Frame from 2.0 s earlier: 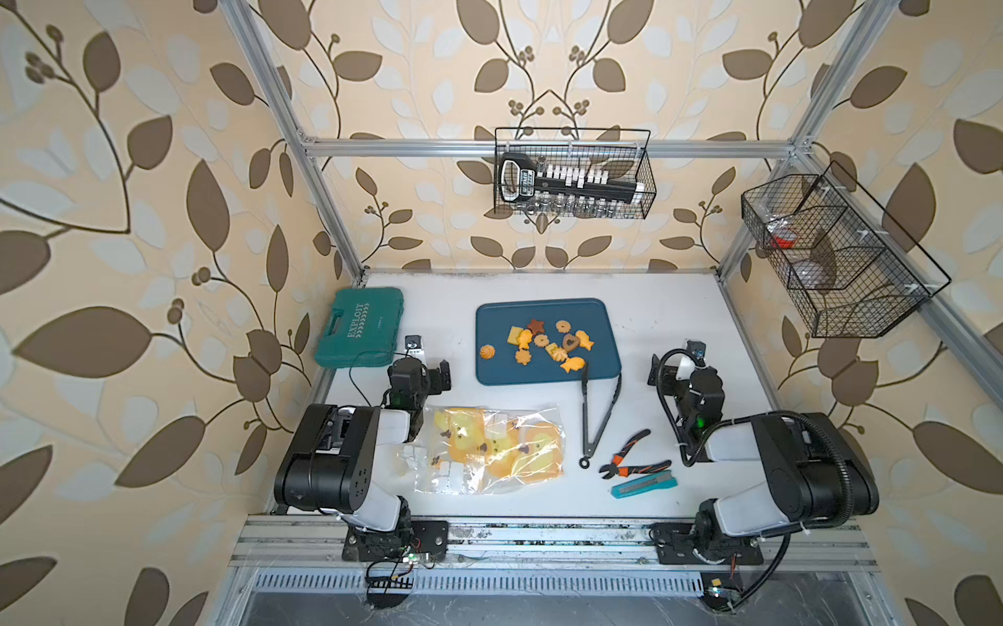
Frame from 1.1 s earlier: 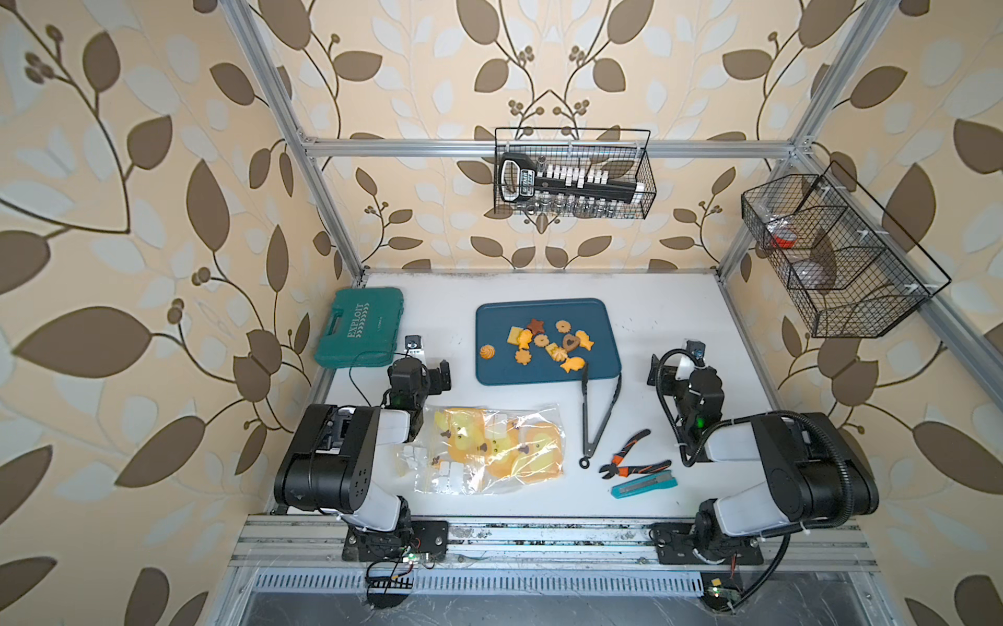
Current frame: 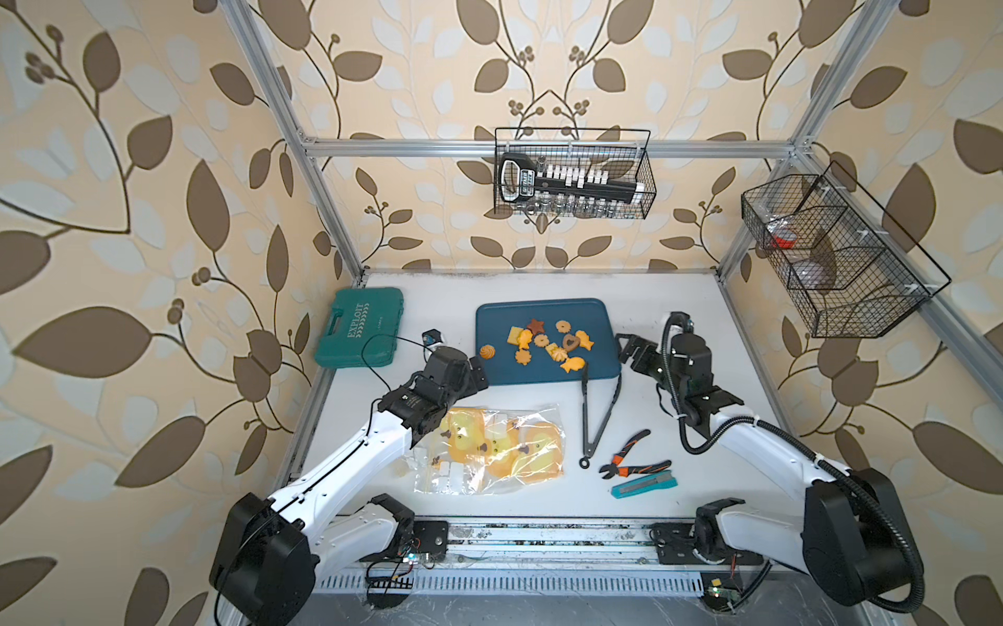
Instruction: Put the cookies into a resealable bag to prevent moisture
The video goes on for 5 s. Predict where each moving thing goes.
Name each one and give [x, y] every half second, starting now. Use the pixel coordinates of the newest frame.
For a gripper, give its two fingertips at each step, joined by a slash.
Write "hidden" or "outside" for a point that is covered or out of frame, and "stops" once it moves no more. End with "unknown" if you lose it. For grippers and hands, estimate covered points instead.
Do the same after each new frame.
clear resealable bag with yellow print: [528, 446] [528, 446] [528, 446] [528, 446] [537, 443] [541, 442] [542, 441] [543, 440] [545, 439] [536, 433] [464, 398]
robot's left gripper: [439, 379]/[476, 365] [459, 402]/[495, 393] [456, 424]/[485, 415] [456, 431]/[482, 422] [462, 432]/[477, 427] [463, 444]/[469, 441] [471, 446]/[486, 439] [490, 448]/[502, 438] [493, 438]/[500, 432] [496, 435]/[497, 435] [482, 373]/[482, 372]
robot's right gripper: [619, 337]/[649, 348] [544, 414]/[568, 409] [545, 437]/[571, 436] [544, 439]/[563, 440] [565, 434]/[566, 435] [571, 435]/[572, 435] [572, 436]/[572, 436] [572, 435]/[572, 435] [574, 430]/[574, 430] [574, 429]/[575, 429] [567, 391]/[594, 398]

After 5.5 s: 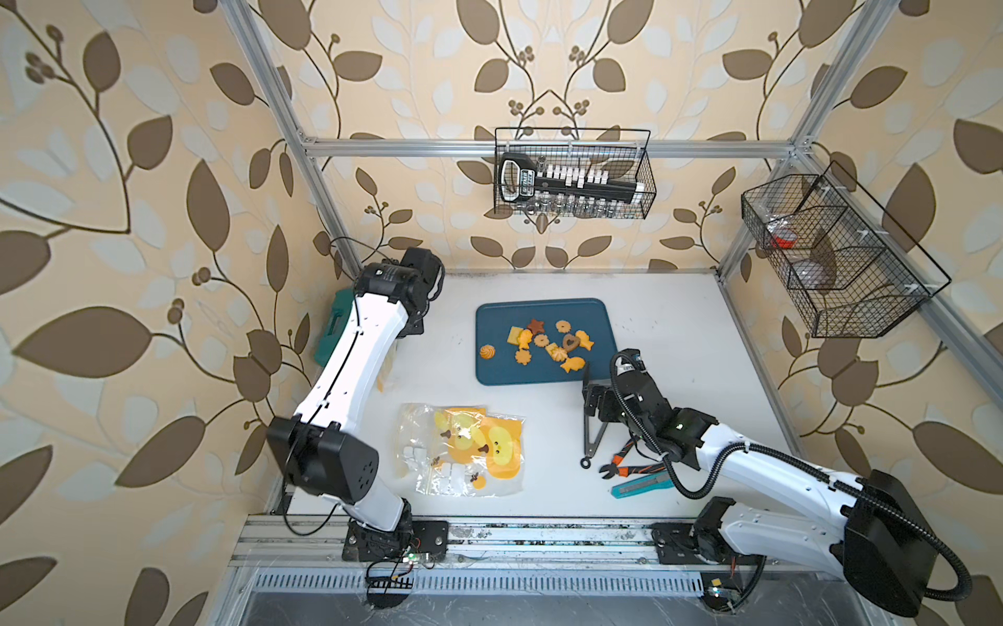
clear resealable bag with yellow print: [387, 360] [428, 352] [436, 366] [440, 365] [442, 365] [442, 365] [444, 366] [446, 367] [449, 370] stops
robot's left gripper: [383, 329]/[384, 329] [442, 327]/[442, 327] [460, 346]/[460, 346] [466, 348]/[467, 348] [469, 347]/[469, 346] [470, 347]/[470, 347] [471, 346]/[471, 346] [472, 352]/[472, 352] [473, 357]/[473, 357] [481, 361]/[481, 361] [482, 361]/[482, 360]
robot's right gripper: [584, 390]/[621, 392] [591, 402]/[629, 405] [581, 422]/[620, 425] [582, 420]/[619, 429] [583, 417]/[605, 421] [576, 418]/[604, 414] [581, 419]/[604, 418] [589, 397]/[610, 396] [590, 383]/[612, 378] [584, 384]/[609, 376] [584, 397]/[618, 388]

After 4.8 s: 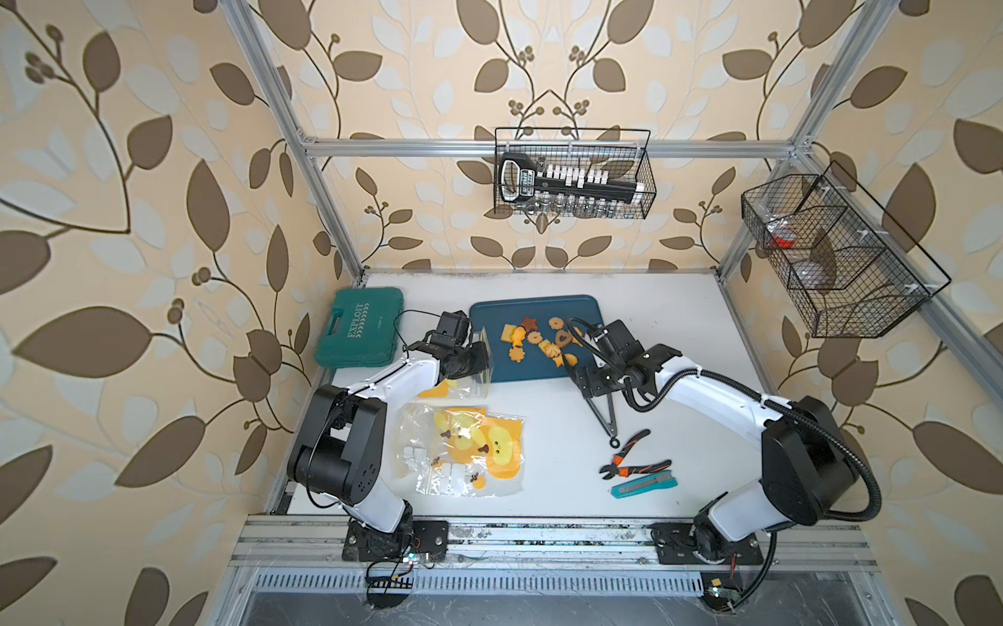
robot's right gripper: [579, 384]/[611, 375] [578, 395]/[611, 388] [580, 397]/[605, 391] [579, 388]/[604, 381] [574, 393]/[597, 386] [562, 399]/[593, 392] [564, 409]/[591, 401] [573, 404]/[597, 397] [582, 385]/[605, 378] [577, 395]/[599, 387] [576, 394]/[595, 386]

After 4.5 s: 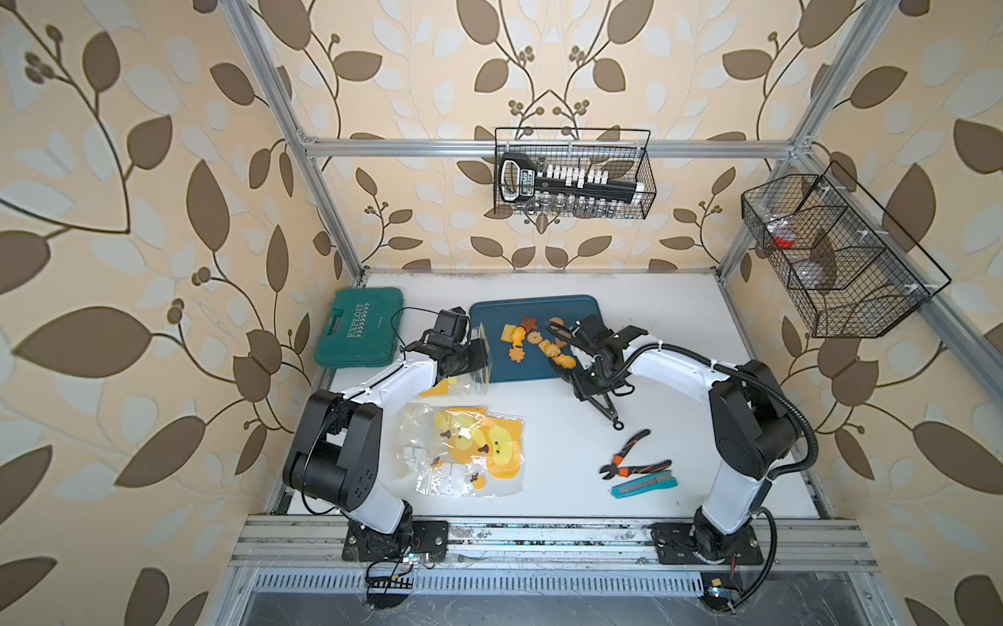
black and steel tongs: [588, 385] [586, 385] [585, 387] [587, 388] [586, 390] [582, 398] [575, 405] [577, 411] [585, 414] [586, 394] [585, 374]
robot's right gripper: [577, 395]/[599, 387] [576, 394]/[595, 386] [576, 398]/[596, 389] [579, 397]/[594, 391] [582, 384]/[592, 380] [572, 399]/[583, 394] [565, 405]/[585, 399] [562, 411]/[590, 404] [569, 414]/[589, 410] [574, 391]/[595, 387] [581, 384]/[602, 378]

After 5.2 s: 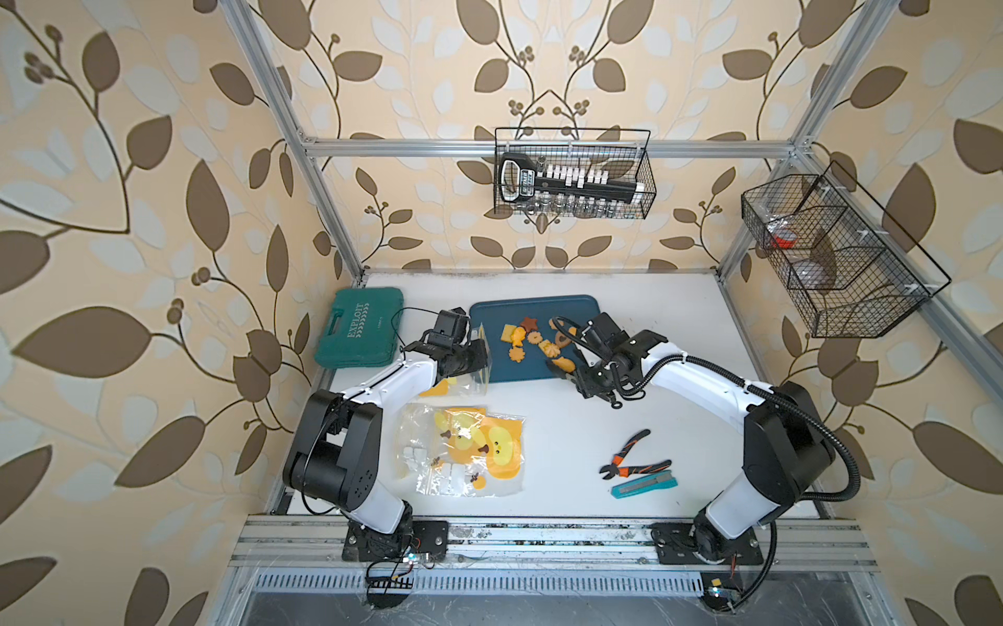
clear resealable bag with yellow print: [454, 374] [454, 374] [454, 374] [461, 369] [462, 368] [469, 368] [474, 365] stops
black and steel tongs: [583, 374] [588, 380] [592, 371] [567, 365] [536, 374] [527, 377] [525, 376] [524, 374] [525, 366] [524, 364] [537, 368]
orange fish-shaped cookie: [564, 365] [566, 365] [570, 352] [539, 338] [505, 352] [492, 362] [491, 362] [492, 360] [500, 353] [499, 354] [488, 365]
robot's left gripper: [481, 358]/[482, 358] [481, 358]/[482, 358] [482, 358]/[482, 358] [490, 357]/[490, 357] [493, 357]/[493, 357] [493, 357]/[494, 357] [498, 358]/[498, 358] [503, 354]/[503, 354] [498, 355]/[498, 354] [496, 342]/[496, 342] [491, 346]/[492, 346]
robot's right gripper: [578, 388]/[599, 381] [583, 391]/[598, 386] [586, 383]/[596, 379] [561, 373]/[570, 369] [533, 385]/[540, 379] [538, 388]/[545, 382] [532, 393]/[537, 386] [531, 385]/[536, 379] [535, 376]/[540, 370] [518, 371]/[529, 359] [524, 372]/[533, 362]

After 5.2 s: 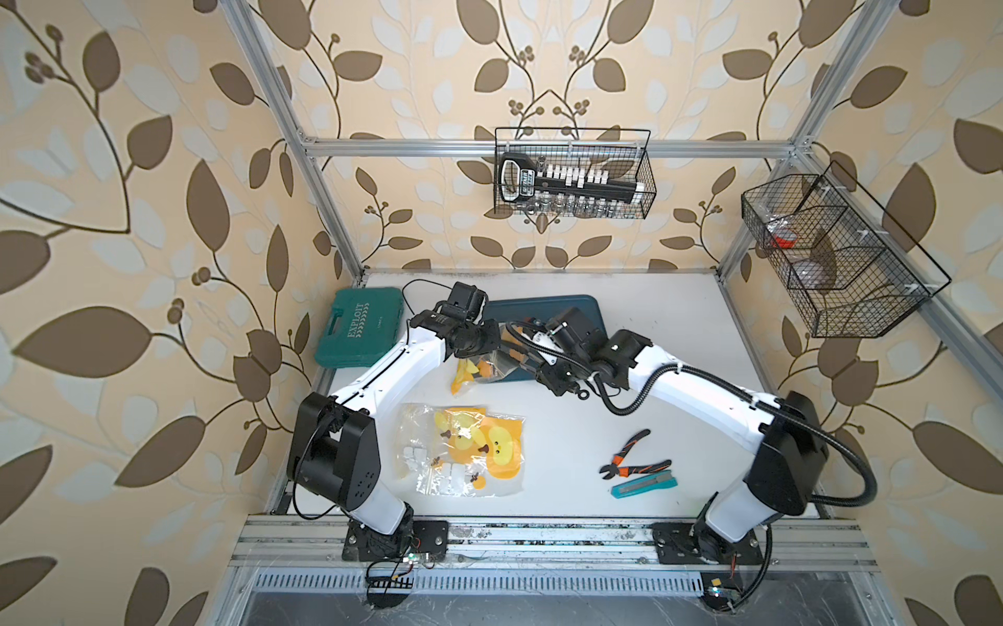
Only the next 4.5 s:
clear resealable bag with yellow print: [480, 365] [473, 357] [453, 358] [438, 358] [443, 356] [447, 355] stops
black and steel tongs: [542, 369] [564, 374] [553, 378] [543, 380] [545, 377] [540, 367] [523, 364] [508, 369] [521, 373] [541, 381]
orange fish-shaped cookie: [484, 369] [478, 366] [448, 370] [425, 372] [430, 372] [433, 371] stops
orange flower-shaped cookie: [517, 354] [517, 354] [517, 354] [517, 354] [523, 352] [512, 340] [492, 340] [473, 353] [456, 362] [445, 366]
robot's left gripper: [492, 342]/[492, 342] [478, 339]/[478, 339] [428, 324]/[428, 324] [448, 335]/[449, 335] [457, 338]/[457, 338] [465, 338]/[465, 338] [473, 338]/[473, 338] [475, 338]/[475, 337] [475, 337]/[475, 337] [465, 338]/[466, 338]
robot's right gripper: [536, 378]/[545, 369] [557, 377]/[568, 370] [556, 396]/[567, 391] [539, 392]/[556, 385] [538, 386]/[550, 381] [544, 366]/[554, 362] [513, 371]/[520, 365] [506, 382]/[516, 373] [515, 381]/[528, 369] [547, 383]/[559, 376]

